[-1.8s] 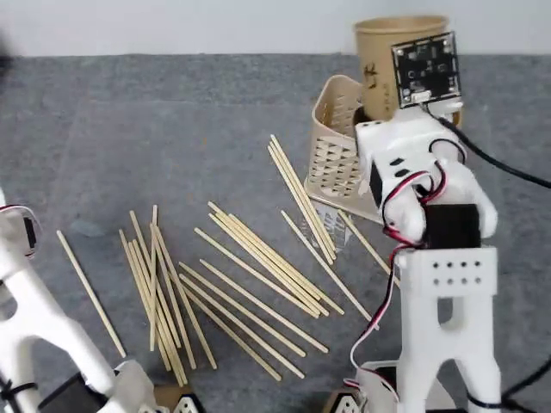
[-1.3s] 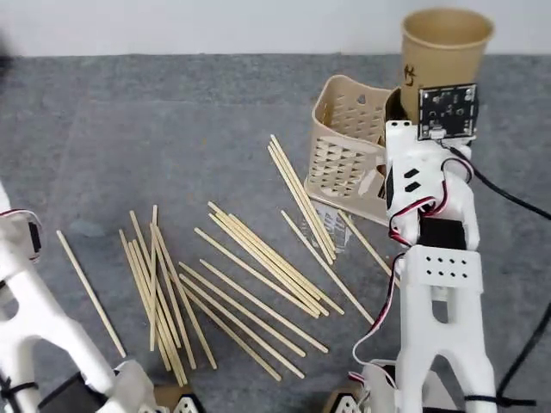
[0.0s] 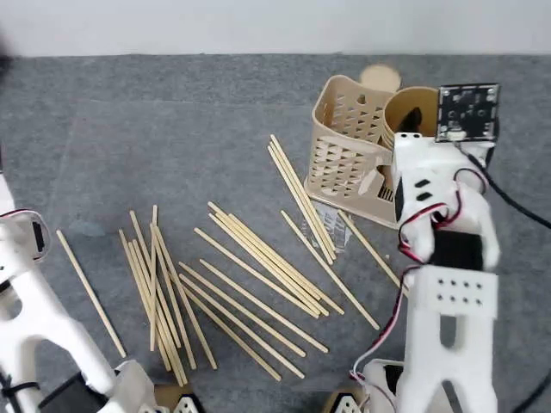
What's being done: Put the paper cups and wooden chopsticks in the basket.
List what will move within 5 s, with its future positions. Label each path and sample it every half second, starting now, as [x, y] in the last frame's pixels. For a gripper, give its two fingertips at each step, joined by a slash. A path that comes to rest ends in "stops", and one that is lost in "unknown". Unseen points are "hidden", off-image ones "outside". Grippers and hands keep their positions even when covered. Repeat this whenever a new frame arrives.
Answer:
beige plastic basket: [378, 153] [378, 153] [378, 153] [368, 151] [323, 139] [307, 137] [307, 137] [308, 137] [311, 137] [306, 137] [300, 136]
stack of paper cups: [416, 137] [416, 137] [416, 137] [406, 134] [356, 123] [338, 120] [338, 120] [340, 121] [344, 123] [337, 120] [330, 120]
wooden chopstick: [303, 193] [303, 193] [303, 193] [299, 194] [280, 201] [278, 205] [278, 205] [278, 205] [278, 205] [275, 200] [274, 201]
wooden chopstick: [303, 200] [303, 200] [303, 200] [299, 202] [282, 206] [277, 204] [277, 204] [277, 204] [277, 204] [280, 211] [279, 211]
wooden chopstick: [300, 205] [300, 205] [300, 205] [296, 207] [281, 215] [277, 218] stops
right gripper: [418, 108]/[492, 119] [450, 149]/[496, 156] [471, 183]/[493, 187] [442, 185]/[458, 190] [384, 173]/[402, 176] [375, 148]/[395, 151] [385, 112]/[408, 116] [390, 92]/[416, 97] [391, 90]/[417, 95] [404, 91]/[427, 98] [399, 111]/[423, 118]

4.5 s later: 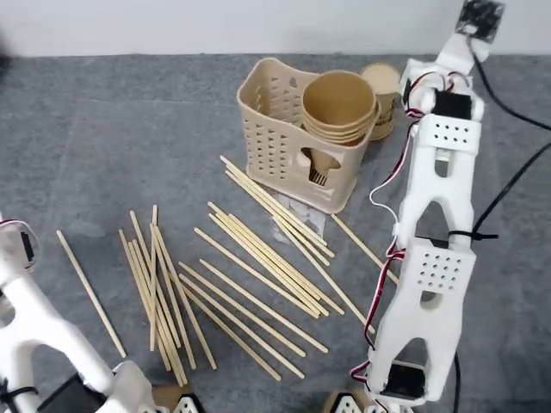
brown paper cup: [375, 102] [374, 102] [369, 102] [370, 102] [371, 102] [381, 114] [397, 133] [409, 147] [418, 149] [430, 155] [433, 122]
beige plastic basket: [306, 137] [300, 136] [269, 133] [266, 133] [262, 133] stops
stack of paper cups: [337, 120] [330, 120] [300, 117] [294, 117] [289, 117] stops
right gripper: [404, 91]/[427, 98] [399, 111]/[423, 118] [349, 133]/[379, 133] [361, 123]/[393, 124] [374, 112]/[408, 114] [380, 116]/[417, 118] [383, 129]/[423, 131] [383, 143]/[428, 145] [391, 154]/[439, 159] [405, 159]/[450, 168] [408, 134]/[453, 142]

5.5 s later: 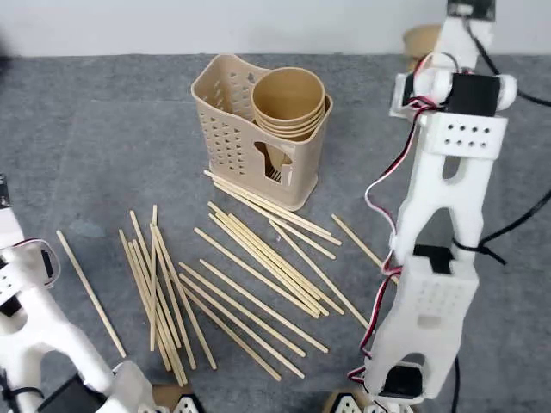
brown paper cup: [432, 62] [355, 102] [322, 75] [306, 41] [286, 62] [287, 65] [277, 67] [275, 69] [275, 69] [276, 71] [281, 84]
right gripper: [405, 89]/[453, 94] [336, 134]/[387, 123] [300, 116]/[355, 100] [282, 74]/[337, 66] [264, 93]/[318, 82] [266, 100]/[323, 88] [262, 106]/[327, 89] [277, 109]/[335, 92] [300, 80]/[336, 90] [311, 96]/[331, 94] [307, 130]/[327, 128]

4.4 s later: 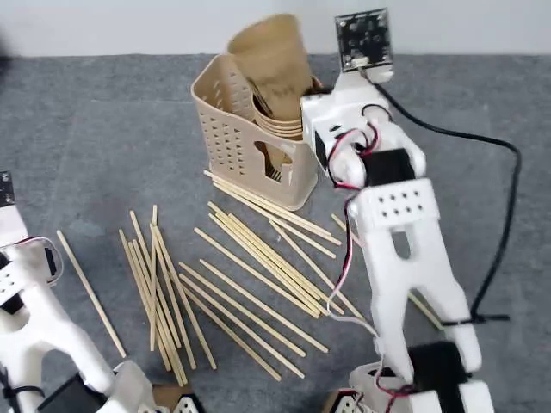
brown paper cup: [275, 68] [280, 81] [286, 94] [290, 105] [290, 105] [290, 105] [309, 94] [311, 92] stops
beige plastic basket: [260, 133] [262, 132] [264, 130] [265, 129] [265, 129] [265, 129] [277, 125] stops
stack of paper cups: [287, 117] [288, 118] [289, 119] [289, 120] [289, 120] [289, 120] [308, 107] stops
right gripper: [312, 89]/[332, 88] [308, 123]/[328, 121] [304, 158]/[323, 154] [286, 205]/[302, 198] [269, 194]/[288, 191] [266, 194]/[282, 189] [313, 183]/[331, 180] [294, 173]/[311, 167] [275, 164]/[292, 154] [262, 148]/[280, 135] [250, 130]/[270, 114]

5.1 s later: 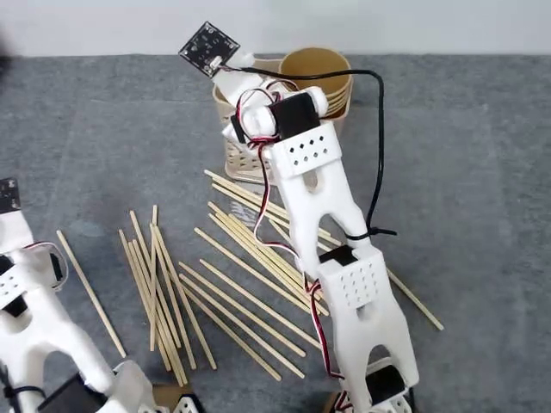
brown paper cup: [313, 90] [332, 95] [363, 103] [370, 116] [372, 126] stops
beige plastic basket: [280, 123] [296, 125] [325, 132] [332, 145] [335, 153] stops
stack of paper cups: [311, 103] [329, 108] [360, 116] [367, 130] [369, 139] stops
wooden chopstick: [322, 276] [322, 276] [322, 276] [322, 276] [322, 276] [322, 276] [322, 276] [322, 276] [315, 265] [305, 265] [302, 267]
left gripper: [18, 273]/[32, 266] [19, 275]/[33, 268] [20, 275]/[34, 268] [20, 275]/[34, 268] [21, 276]/[35, 270] [24, 279]/[38, 272] [27, 282]/[40, 275] [30, 287]/[44, 280] [34, 291]/[48, 285] [39, 299]/[53, 292] [40, 300]/[54, 293]
right gripper: [248, 127]/[268, 110] [272, 127]/[287, 114] [302, 132]/[315, 120] [307, 145]/[321, 133] [296, 169]/[312, 154] [270, 213]/[293, 192] [244, 258]/[273, 231] [244, 257]/[276, 230] [246, 258]/[275, 235] [254, 264]/[271, 247] [256, 262]/[267, 250]

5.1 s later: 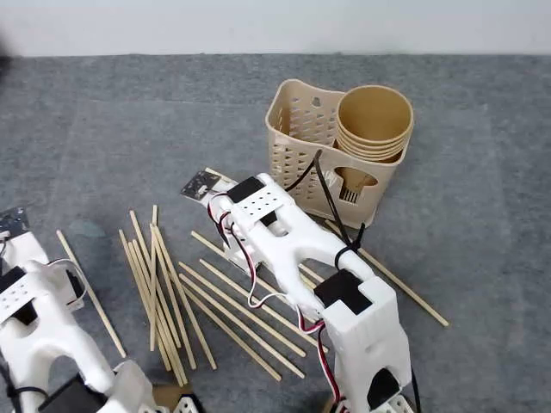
bundle of wooden chopsticks: [267, 256] [257, 249] [247, 241] [232, 209] [217, 166] [218, 131] [245, 75] [280, 55] [306, 46] [299, 85] [296, 119]
wooden chopstick: [281, 260] [268, 248] [256, 237] [236, 208] [222, 189] [247, 245] stops
right gripper: [257, 262]/[266, 250] [249, 253]/[258, 242] [241, 245]/[250, 235] [229, 216]/[238, 207] [215, 174]/[225, 165] [207, 126]/[220, 118] [222, 51]/[242, 44] [263, 24]/[283, 20] [295, 13]/[314, 10] [293, 53]/[313, 49] [293, 78]/[325, 72]

